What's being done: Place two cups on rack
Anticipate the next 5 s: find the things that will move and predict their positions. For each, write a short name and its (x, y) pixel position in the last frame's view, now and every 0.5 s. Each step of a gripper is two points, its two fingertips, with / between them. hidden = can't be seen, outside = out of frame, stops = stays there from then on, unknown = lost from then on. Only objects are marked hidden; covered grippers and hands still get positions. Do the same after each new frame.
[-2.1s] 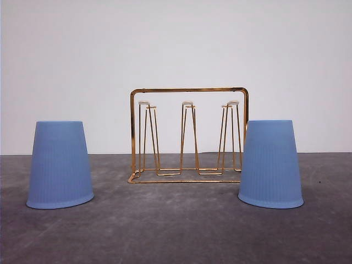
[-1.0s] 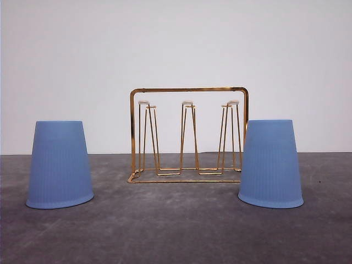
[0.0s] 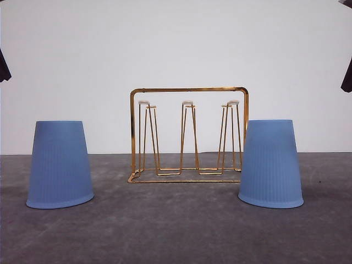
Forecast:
blue ribbed cup: (60, 164) (60, 164) (60, 164) (74, 139) (111, 86) (136, 85) (142, 130) stops
blue ribbed cup: (271, 164) (271, 164) (271, 164) (271, 164) (271, 164) (271, 164) (271, 164) (271, 164) (270, 155) (261, 90) (250, 58)
robot's left gripper: (9, 78)/(12, 77) (20, 83)/(50, 70) (65, 139)/(94, 131) (71, 157)/(87, 153) (126, 35)/(139, 28) (145, 95)/(158, 90) (143, 125)/(167, 119) (137, 89)/(160, 81) (84, 48)/(103, 40) (6, 53)/(29, 44) (4, 48)/(27, 38)
robot's right gripper: (338, 88)/(339, 89) (307, 78)/(344, 93) (302, 75)/(338, 91) (302, 75)/(338, 91) (301, 75)/(338, 91) (303, 77)/(340, 93) (305, 79)/(344, 97) (256, 92)/(290, 108) (237, 144)/(272, 155) (242, 144)/(262, 150) (222, 23)/(238, 31)

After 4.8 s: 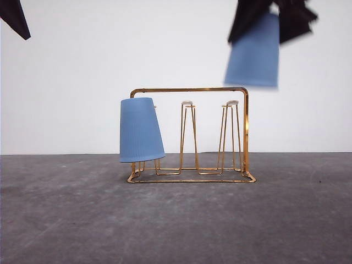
blue ribbed cup: (255, 51) (239, 73) (234, 129) stops
robot's left gripper: (4, 48)/(27, 39) (4, 48)/(28, 38) (4, 48)/(28, 38) (4, 44)/(28, 35) outside/(10, 39) outside outside outside outside outside outside
robot's right gripper: (229, 53)/(246, 61) (216, 61)/(232, 67) (203, 110)/(229, 116) (238, 56)/(267, 64) (326, 63)/outside outside (351, 69)/outside (345, 60)/(346, 61) stops

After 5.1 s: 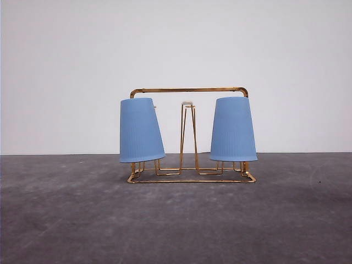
robot's right gripper: (345, 60)/(346, 60) outside outside stops

